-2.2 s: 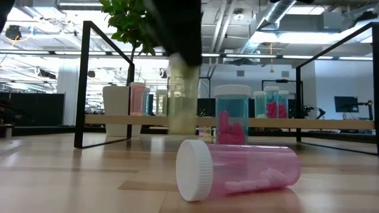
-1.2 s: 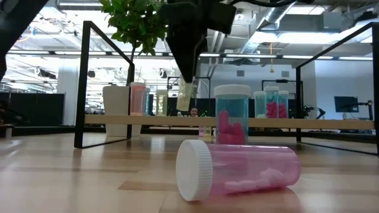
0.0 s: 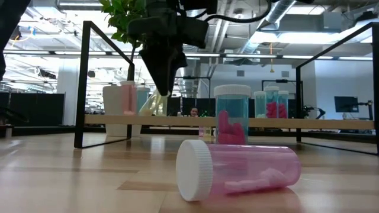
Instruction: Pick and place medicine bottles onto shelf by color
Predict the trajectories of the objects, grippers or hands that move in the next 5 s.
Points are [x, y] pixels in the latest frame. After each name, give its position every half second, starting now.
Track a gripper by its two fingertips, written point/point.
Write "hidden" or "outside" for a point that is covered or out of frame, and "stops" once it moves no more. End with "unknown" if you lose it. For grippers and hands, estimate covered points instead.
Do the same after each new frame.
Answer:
yellow pill bottle: [152, 102] [177, 99] [200, 99] [211, 99] hidden hidden hidden hidden hidden hidden hidden
robot's left gripper: [167, 97]/[164, 96] [185, 81]/[184, 79] [212, 91]/[213, 91] [218, 90]/[221, 89] [226, 88]/[231, 87] [235, 92]/[241, 90] [236, 97]/[241, 95] [229, 101]/[238, 97] [211, 64]/[220, 56] [207, 16]/outside [232, 40]/[251, 12]

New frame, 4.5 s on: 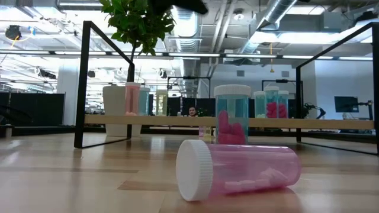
blue bottle with pink pills: [232, 120] [232, 120] [232, 120] [232, 120] [232, 120] [239, 101] [216, 79] [184, 83] [167, 96] [167, 94] [168, 92]
robot's left gripper: [207, 16]/outside [232, 40]/[251, 12] [230, 54]/[239, 23] [250, 86]/[261, 70] [249, 120]/[264, 116] [254, 119]/[262, 116] [232, 58]/[239, 49] [185, 82]/[188, 80] [181, 87]/[179, 85] [178, 69]/[174, 65] [175, 81]/[172, 79]

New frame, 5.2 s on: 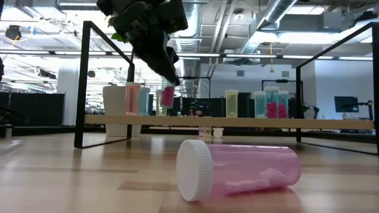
blue bottle with pink pills: [168, 91] [166, 97] [165, 100] stops
robot's left gripper: [177, 86]/[174, 83] [176, 96]/[173, 94] [175, 98]/[173, 96] [172, 100]/[171, 98] [172, 99]/[170, 95] [181, 65]/[179, 55] [205, 12]/outside outside [150, 32]/outside [162, 116]/[166, 90] [116, 121]/[99, 57]

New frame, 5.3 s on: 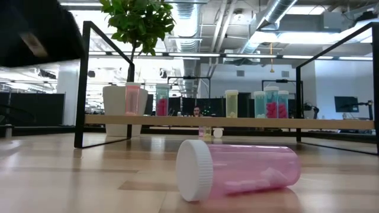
pink bottle with white cap: [238, 170] [238, 170] [238, 170] [238, 170] [236, 169] [233, 145] [244, 63] hidden hidden hidden hidden
robot's right gripper: outside outside [311, 7]/[261, 56] [299, 103]/[251, 117] [290, 166]/[245, 160] [267, 191]/[243, 182] [270, 32]/[253, 49] outside outside outside outside

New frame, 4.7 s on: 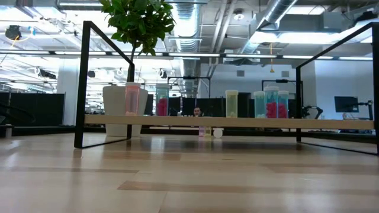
pink bottle with white cap: hidden hidden hidden hidden [228, 15] [155, 44] [151, 52] [156, 75] [146, 86] [146, 88] [143, 91]
robot's left gripper: outside outside outside outside [211, 20]/[217, 8] [157, 47]/[149, 42] [152, 58]/[138, 56] [162, 73]/[149, 72] [150, 86]/[137, 85] [152, 87]/[139, 86] [150, 88]/[139, 88]
robot's right gripper: outside outside outside outside outside outside outside/[325, 1] outside outside outside outside/[262, 0]

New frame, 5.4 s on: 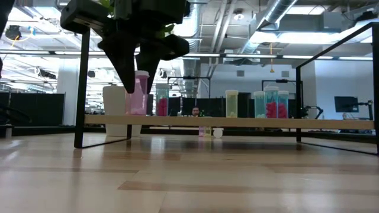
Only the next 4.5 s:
robot's left gripper: [143, 96]/[131, 95] [145, 92]/[127, 91] [149, 62]/[134, 60] [152, 17]/[144, 14] outside outside outside outside stops
robot's right gripper: outside outside outside outside outside outside [244, 37]/[240, 38] [231, 74]/[226, 74] [229, 111]/[222, 110] [221, 115]/[215, 114]

